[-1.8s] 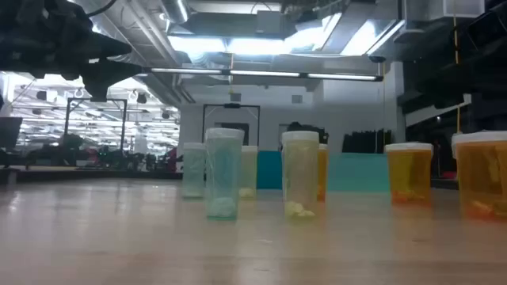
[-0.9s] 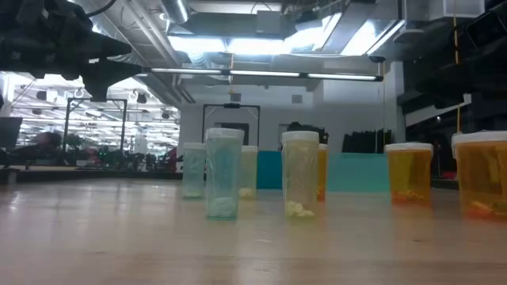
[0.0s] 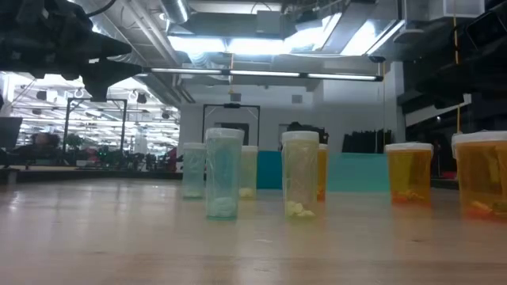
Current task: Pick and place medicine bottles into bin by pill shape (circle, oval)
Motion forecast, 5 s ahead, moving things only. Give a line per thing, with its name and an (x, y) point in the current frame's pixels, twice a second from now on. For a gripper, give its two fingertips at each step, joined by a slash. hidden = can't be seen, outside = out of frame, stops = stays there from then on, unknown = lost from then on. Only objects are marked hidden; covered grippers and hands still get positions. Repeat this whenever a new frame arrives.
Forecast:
robot's left gripper: (142, 70)/(133, 52) (142, 70)/(133, 52) (142, 69)/(133, 54) (143, 67)/(132, 56) (144, 53)/(134, 40) (144, 47)/(135, 27) (188, 57)/(183, 39) (182, 128)/(164, 120) (202, 169)/(192, 170) (202, 156)/(192, 156) (199, 158)/(191, 156)
robot's right gripper: (444, 74)/(422, 86) (444, 74)/(422, 86) (443, 77)/(421, 82) (445, 63)/(423, 79) (443, 7)/(420, 33) outside/(423, 2) outside/(439, 24) (454, 2)/(440, 26) stops

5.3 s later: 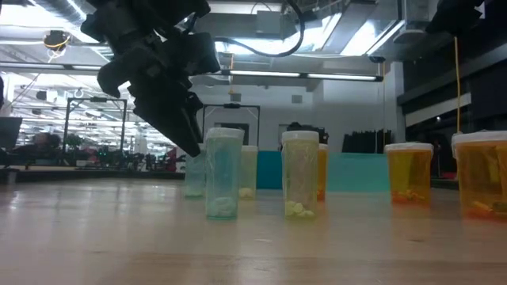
robot's left gripper: (202, 157)/(198, 156) (271, 76)/(273, 74) (259, 149)/(261, 149) (258, 155)/(260, 156) (254, 158)/(258, 158) (256, 155)/(259, 155) (254, 120)/(258, 117) (219, 84)/(217, 77) (225, 90)/(219, 80) (193, 133)/(180, 130) (229, 157)/(213, 156)
robot's right gripper: (453, 5)/(439, 28) (449, 6)/(437, 29) (447, 11)/(436, 33) (446, 13)/(435, 35) (446, 14)/(435, 35) (446, 14)/(435, 35) (447, 14)/(436, 35) (447, 14)/(436, 35) (448, 15)/(436, 36) stops

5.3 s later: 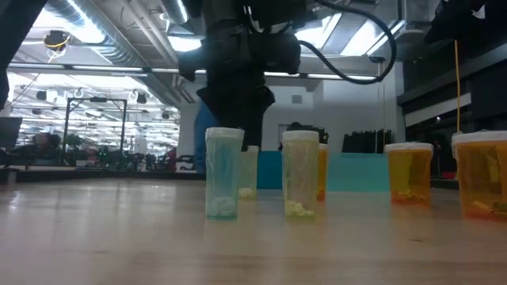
pale yellow pill bottle: (246, 173) (246, 173) (246, 173) (246, 171) (261, 106) (257, 120) hidden hidden hidden hidden hidden
robot's left gripper: (255, 154)/(243, 152) (254, 161)/(242, 159) (254, 168)/(241, 169) (251, 164)/(246, 164) (263, 101)/(259, 102) (256, 119)/(256, 119) (246, 156)/(246, 155) (244, 160)/(244, 160) (242, 161)/(243, 161) (237, 146)/(239, 145) (237, 92)/(238, 86)

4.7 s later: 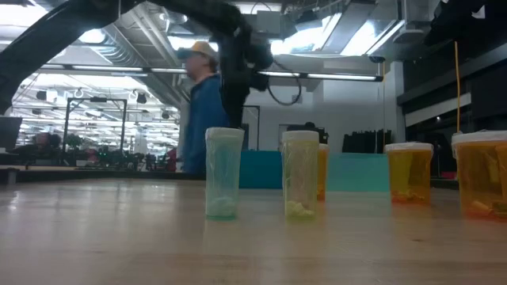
light blue pill bottle: (223, 173) (223, 173) (223, 173) (223, 173) (223, 173) (219, 166) (215, 129) (261, 109) (265, 150) hidden hidden
robot's left gripper: (236, 128)/(238, 125) (237, 71)/(236, 61) (178, 107)/(160, 94) (195, 162)/(165, 156) (241, 158)/(215, 152) (245, 159)/(224, 156) (224, 94)/(214, 90) (264, 112)/(264, 111) (269, 150)/(269, 150) (267, 164)/(267, 164) (268, 154)/(269, 155)

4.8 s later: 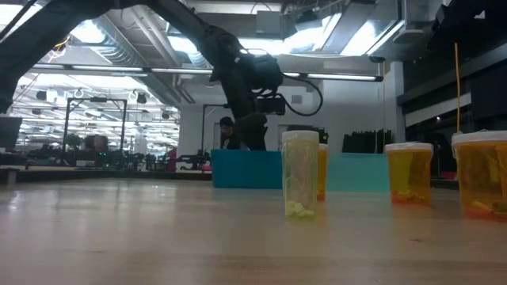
pink pill bottle: hidden hidden hidden hidden hidden hidden hidden (284, 90) (248, 122) hidden hidden
robot's left gripper: (266, 164)/(266, 165) (274, 118)/(276, 115) (256, 90)/(251, 78) (261, 154)/(250, 156) (313, 151)/(305, 150) (312, 156)/(304, 157) (311, 155)/(306, 156) (292, 66)/(289, 65) (252, 115)/(253, 115) (242, 154)/(243, 154) (237, 159)/(238, 161)

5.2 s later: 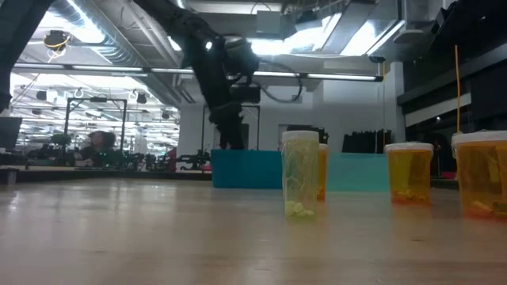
robot's left gripper: (241, 153)/(243, 154) (251, 113)/(248, 104) (242, 151)/(224, 149) (303, 165)/(291, 162) (319, 152)/(309, 146) (319, 148)/(315, 146) (326, 72)/(325, 71) (285, 126)/(286, 125) (283, 164)/(284, 164) (281, 162)/(282, 163) (280, 159)/(282, 159)

